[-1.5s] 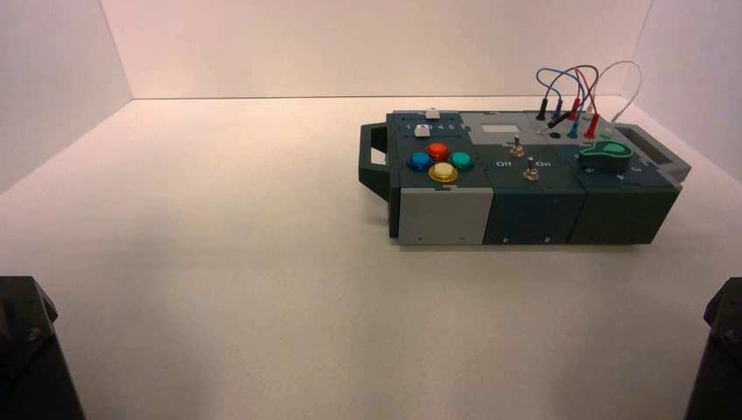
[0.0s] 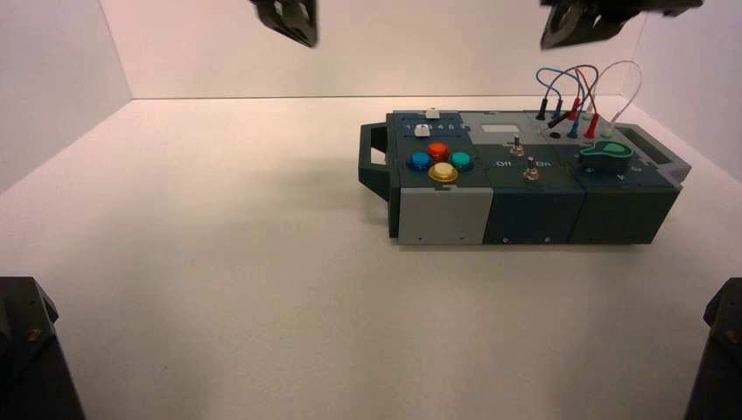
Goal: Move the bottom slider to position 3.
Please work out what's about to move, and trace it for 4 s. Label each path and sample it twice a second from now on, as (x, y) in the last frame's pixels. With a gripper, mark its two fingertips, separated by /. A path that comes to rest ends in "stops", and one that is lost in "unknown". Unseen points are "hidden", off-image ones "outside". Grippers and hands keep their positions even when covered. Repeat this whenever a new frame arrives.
robot's left gripper: (305, 22)/(305, 22) (373, 67)/(373, 67) (391, 93)/(391, 93) (404, 111)/(404, 111) (413, 122)/(413, 122) (417, 122)/(417, 122) (422, 122)/(422, 122) (427, 124)/(428, 124) (431, 123)/(431, 123)
robot's right gripper: (571, 29)/(572, 29) (557, 58)/(558, 58) stops

